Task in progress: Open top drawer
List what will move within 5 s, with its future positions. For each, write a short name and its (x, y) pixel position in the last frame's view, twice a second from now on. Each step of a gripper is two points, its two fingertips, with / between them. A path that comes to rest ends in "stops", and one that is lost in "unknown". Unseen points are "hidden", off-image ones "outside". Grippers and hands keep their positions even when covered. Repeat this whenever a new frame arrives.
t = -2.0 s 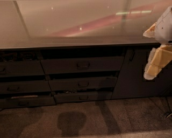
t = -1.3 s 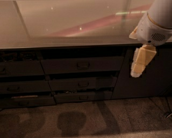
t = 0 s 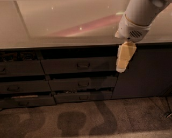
robot gripper: (116, 36)/(119, 71) (112, 37)/(120, 72) (109, 37)/(121, 73) (107, 38)/(122, 74) (107, 38)/(122, 76) (109, 39)/(123, 77) (113, 45)/(125, 78) (114, 49)/(126, 79) (114, 51)/(126, 80) (116, 49)/(126, 73) (117, 49)/(126, 71)

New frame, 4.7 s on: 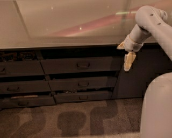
robot gripper: (117, 48)/(126, 70) (117, 49)/(126, 72) (116, 51)/(125, 75) (114, 54)/(123, 78) (114, 55)/(122, 77) (112, 58)/(121, 80) (112, 56)/(121, 78) (113, 53)/(121, 75) (113, 55)/(121, 76) (113, 55)/(120, 77) (113, 55)/(119, 74)

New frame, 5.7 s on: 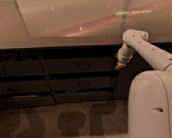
robot gripper: (113, 55)/(116, 68) (113, 55)/(115, 67) (113, 55)/(115, 66) (114, 56)/(115, 67) (114, 56)/(115, 67) (114, 56)/(116, 67) (114, 56)/(116, 66) (115, 57)/(116, 66) (116, 58)/(117, 65) (116, 60)/(118, 65) (117, 61)/(118, 66)

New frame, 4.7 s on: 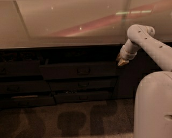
green snack bag: (76, 53) (76, 54) (76, 55) (76, 55) (76, 55) (76, 56) (76, 56) (76, 57) stops
robot gripper: (116, 60)/(118, 65) (117, 61)/(118, 66) (117, 62)/(119, 67) (119, 63)/(120, 66) (119, 63)/(120, 67) (119, 64)/(121, 68) (120, 65)/(122, 69) (120, 66)/(122, 69) (120, 66)/(121, 70) (121, 67)/(123, 70) (124, 68)/(126, 70)

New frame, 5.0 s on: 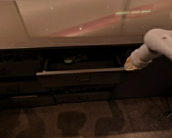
robot gripper: (124, 68)/(126, 70) (126, 81)/(127, 84) (127, 95)/(129, 98) (128, 85)/(130, 88) (129, 75)/(131, 78) (127, 73)/(129, 76) (123, 68)/(124, 71) (118, 61)/(120, 63) (117, 61)/(119, 63) (114, 63)/(117, 65) (114, 65)/(116, 67)

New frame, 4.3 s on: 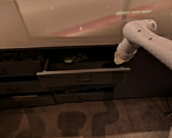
green snack bag: (76, 58) (76, 58) (76, 59) (76, 59) (76, 59) (76, 60) (76, 60) stops
robot gripper: (114, 62)/(117, 64) (114, 64)/(116, 66) (113, 66)/(116, 69) (113, 68)/(115, 70) (113, 68)/(115, 70) (113, 69)/(115, 71) (113, 69)/(115, 71) (115, 74)/(118, 77) (116, 76)/(118, 79) (116, 73)/(119, 76) (117, 70)/(119, 73)

